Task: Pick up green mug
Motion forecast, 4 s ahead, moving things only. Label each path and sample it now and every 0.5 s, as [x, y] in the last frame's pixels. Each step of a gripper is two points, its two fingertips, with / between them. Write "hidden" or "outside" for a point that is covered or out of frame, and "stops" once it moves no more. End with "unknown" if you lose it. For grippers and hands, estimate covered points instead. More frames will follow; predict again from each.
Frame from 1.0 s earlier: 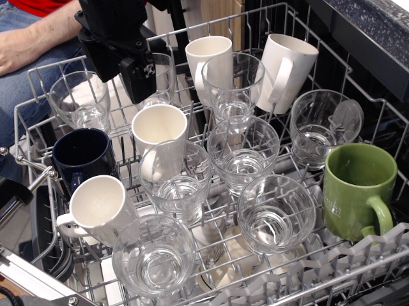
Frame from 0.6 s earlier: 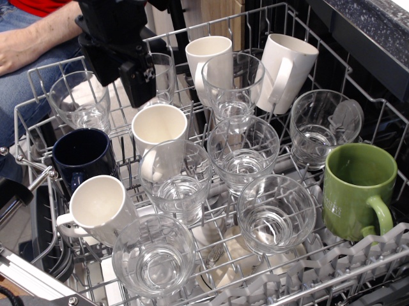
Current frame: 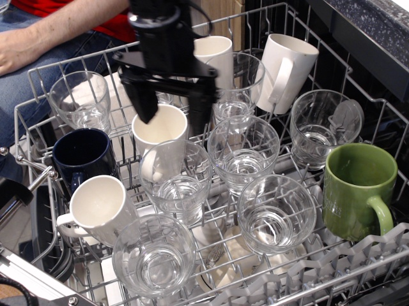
black robot gripper: [146, 123]/[197, 133] [214, 133]/[267, 135] [281, 143]/[337, 136] [297, 154]/[344, 145] [302, 168]/[343, 156] [313, 187]/[352, 177] [320, 207]/[345, 194] [320, 205]/[334, 198] [320, 203]/[333, 196]

